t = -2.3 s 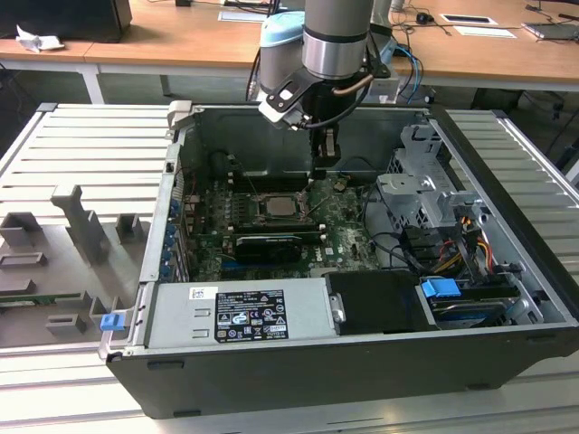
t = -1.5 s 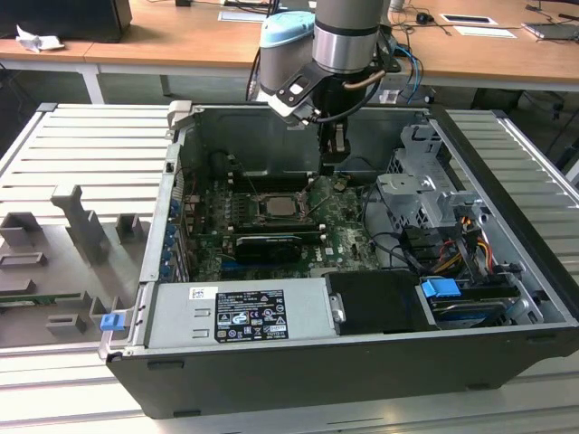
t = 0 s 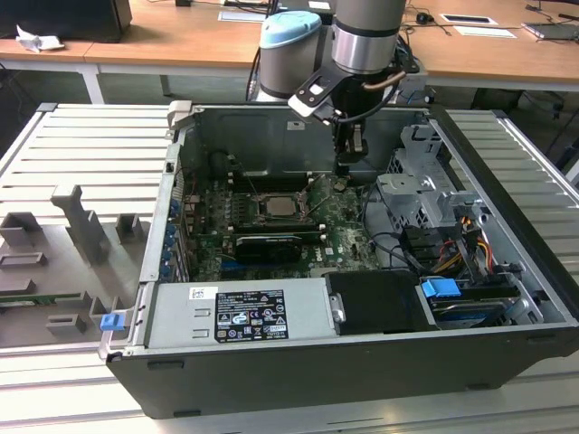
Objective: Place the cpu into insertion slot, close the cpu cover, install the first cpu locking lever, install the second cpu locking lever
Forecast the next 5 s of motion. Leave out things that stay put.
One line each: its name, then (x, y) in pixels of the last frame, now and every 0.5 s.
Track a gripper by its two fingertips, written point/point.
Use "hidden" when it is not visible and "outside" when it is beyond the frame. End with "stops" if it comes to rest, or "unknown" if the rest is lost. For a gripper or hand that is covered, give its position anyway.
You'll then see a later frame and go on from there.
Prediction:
gripper: (341, 177)/(341, 177) (346, 177)/(345, 177) (348, 177)/(348, 177) (351, 177)/(351, 177) (354, 177)/(354, 177) (357, 177)/(357, 177) (360, 177)/(360, 177) (360, 179)/(360, 179) (358, 182)/(358, 182) (354, 185)/(354, 184) (340, 188)/(340, 188)

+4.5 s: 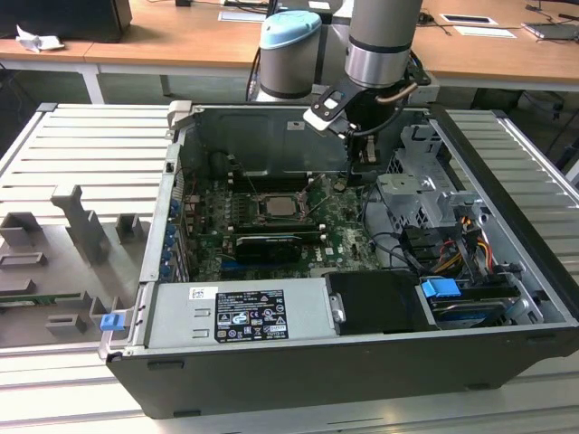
metal CPU socket cover: (315, 196) (315, 196) (312, 195) (308, 193) (306, 193) (304, 192) (301, 192) (292, 198) (283, 205) stops
gripper: (354, 185)/(354, 184) (340, 188)/(340, 188) (333, 189)/(333, 189) (326, 190)/(326, 189) (322, 190)/(322, 189) (319, 190)/(319, 189) (317, 190)/(317, 189) (314, 190)/(314, 190) (312, 190)/(312, 190) (309, 192)/(308, 192) (302, 194)/(302, 194)

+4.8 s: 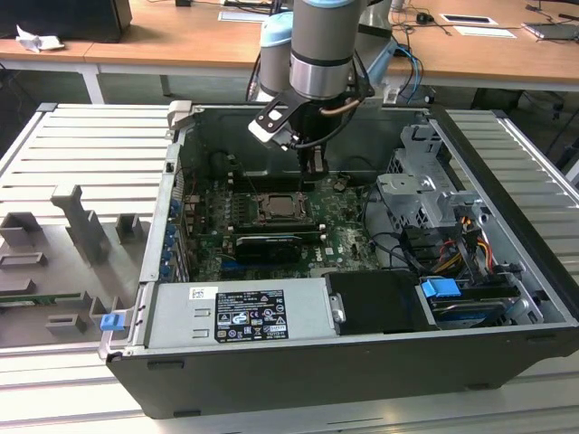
gripper: (306, 194)/(306, 193) (297, 194)/(297, 194) (287, 194)/(287, 194) (286, 194)/(286, 194) (286, 193)/(286, 193) (286, 190)/(286, 189) (286, 187)/(286, 186) (287, 180)/(287, 180) stops

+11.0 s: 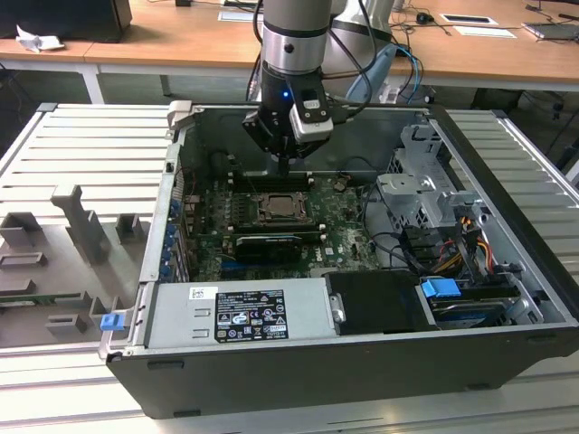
gripper: (284, 178)/(283, 178) (283, 178)/(283, 178) (283, 178)/(283, 178) (283, 178)/(283, 178) (283, 178)/(283, 178) (282, 179)/(281, 179) (282, 181)/(281, 181) (280, 181)/(280, 181) (273, 181)/(273, 181) (266, 182)/(266, 182) (246, 184)/(246, 184)

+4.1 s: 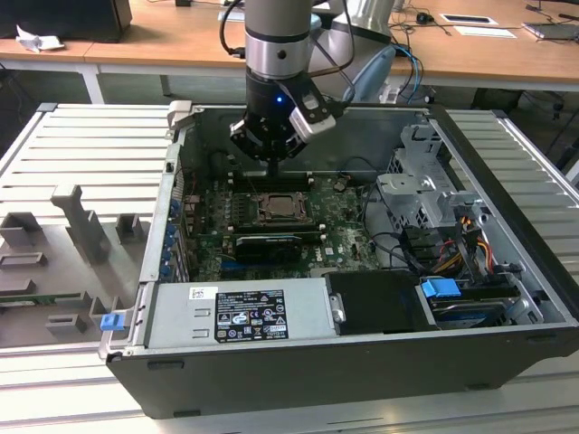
gripper: (272, 181)/(271, 181) (263, 182)/(262, 182) (244, 184)/(244, 184) (239, 185)/(239, 185) (236, 184)/(236, 184) (236, 180)/(235, 180) (236, 179)/(236, 179) (241, 179)/(240, 179) stops

